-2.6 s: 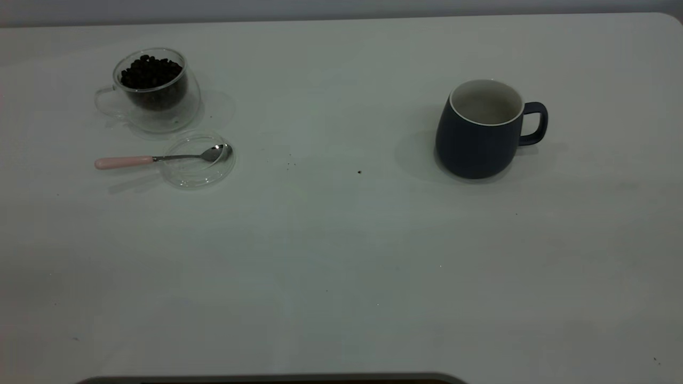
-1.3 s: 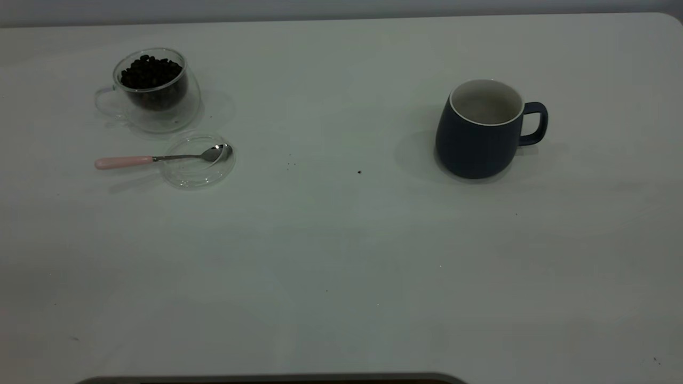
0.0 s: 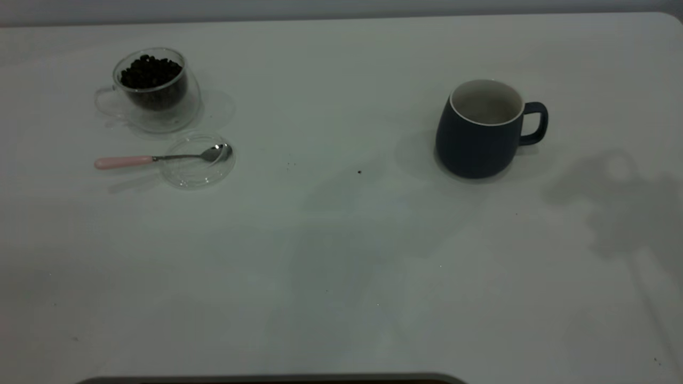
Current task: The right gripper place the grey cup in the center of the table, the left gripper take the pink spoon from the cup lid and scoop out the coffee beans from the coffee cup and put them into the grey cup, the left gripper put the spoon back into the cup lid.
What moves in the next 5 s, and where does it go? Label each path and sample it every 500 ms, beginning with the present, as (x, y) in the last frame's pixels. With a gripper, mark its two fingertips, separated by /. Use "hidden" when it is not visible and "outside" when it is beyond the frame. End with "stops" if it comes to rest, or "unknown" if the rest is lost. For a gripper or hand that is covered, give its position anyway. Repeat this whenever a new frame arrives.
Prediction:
dark grey cup: (485, 129) (483, 129) (482, 128) (419, 127) (377, 124) (366, 120) (355, 116) (350, 114) stops
robot's right gripper: outside (598, 100)/(606, 68) (542, 133)/(546, 101) (457, 146)/(463, 112) (377, 131)/(397, 101) (387, 18)/outside outside outside outside outside outside

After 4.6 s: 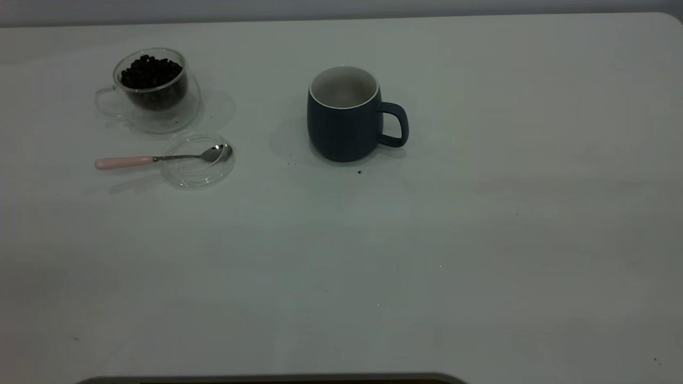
robot's left gripper: outside outside outside outside outside outside outside outside/(3, 90) (33, 178)/(50, 142) (111, 169)/(123, 137) (133, 168)/(143, 136)

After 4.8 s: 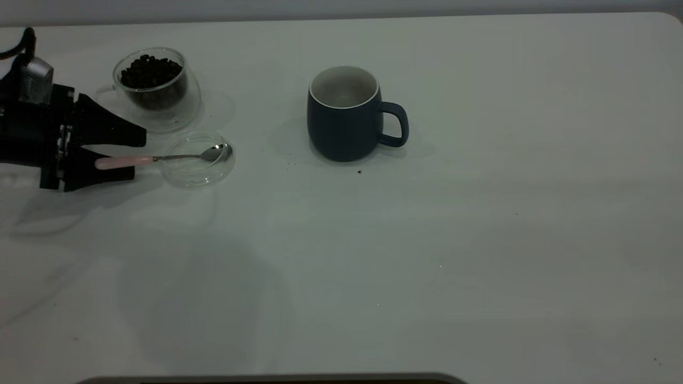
pink-handled spoon: (163, 158) (166, 150) (169, 142) (148, 115) (119, 82) (90, 50) (85, 49) (89, 60) (94, 72) stops
clear glass lid: (198, 159) (206, 157) stops
robot's left gripper: (130, 172)/(142, 139) (137, 149)/(142, 125) (139, 140)/(140, 134) (110, 144)/(111, 137) (47, 26)/(48, 22) (34, 22)/(38, 21) (76, 41)/(81, 41) (84, 56)/(88, 54) (58, 68)/(60, 63) (67, 73)/(69, 67) (59, 82)/(58, 75)

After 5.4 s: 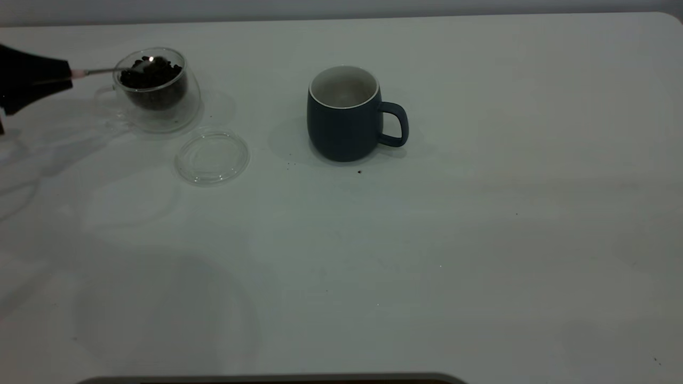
pink-handled spoon: (97, 71) (145, 40) (226, 35) (274, 52) (288, 63) (274, 56) (207, 35) (112, 104) (127, 147) (164, 154) (187, 150)
robot's left gripper: (65, 78)/(64, 70) (106, 42)/(106, 34) (198, 38)/(198, 30) (247, 53)/(249, 47) (266, 62)/(268, 60) (265, 48)/(267, 46) (174, 17)/(176, 12) (70, 108)/(71, 102) (92, 159)/(93, 154) (134, 160)/(136, 156) (161, 156)/(163, 152)

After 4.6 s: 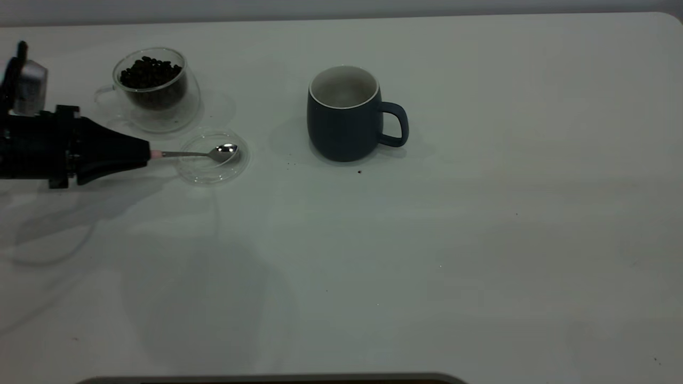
pink-handled spoon: (173, 154) (190, 149) stops
robot's left gripper: (143, 159)/(145, 155) (161, 155)/(163, 151) (158, 162)/(167, 146) (134, 113)/(145, 100) outside outside outside outside outside outside outside

